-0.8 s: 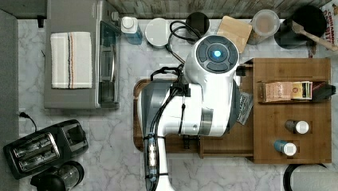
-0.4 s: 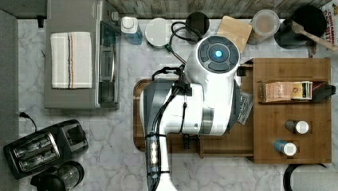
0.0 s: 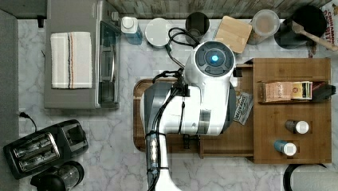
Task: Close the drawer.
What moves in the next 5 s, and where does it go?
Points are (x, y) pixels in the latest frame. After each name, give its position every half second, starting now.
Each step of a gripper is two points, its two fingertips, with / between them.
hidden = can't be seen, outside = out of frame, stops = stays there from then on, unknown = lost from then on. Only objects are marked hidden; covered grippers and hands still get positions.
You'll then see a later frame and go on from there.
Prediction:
wooden drawer with black handle: (227, 110) (227, 110) (227, 110) (227, 110) (227, 110) (227, 110) (227, 110) (227, 110) (227, 110) (227, 110) (242, 110)
gray chip bag: (229, 103) (229, 103) (229, 103) (229, 103) (229, 103) (229, 103) (229, 103) (229, 103) (229, 103) (229, 103) (244, 103)
gripper: (193, 91)/(189, 87) (182, 88)/(178, 86) (166, 103)/(162, 102) (167, 103)/(162, 103) (172, 102)/(167, 102) (171, 100)/(167, 100) (170, 102)/(166, 102) (173, 109)/(169, 109) (175, 108)/(171, 108) (178, 107)/(173, 108) (194, 106)/(190, 107)

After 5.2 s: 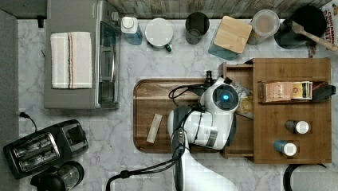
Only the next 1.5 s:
wooden drawer with black handle: (249, 110) (266, 110) (277, 110) (277, 110)
gripper: (204, 108)/(200, 109) (223, 109)/(219, 110) (234, 109)/(230, 109) (234, 108)/(230, 109)

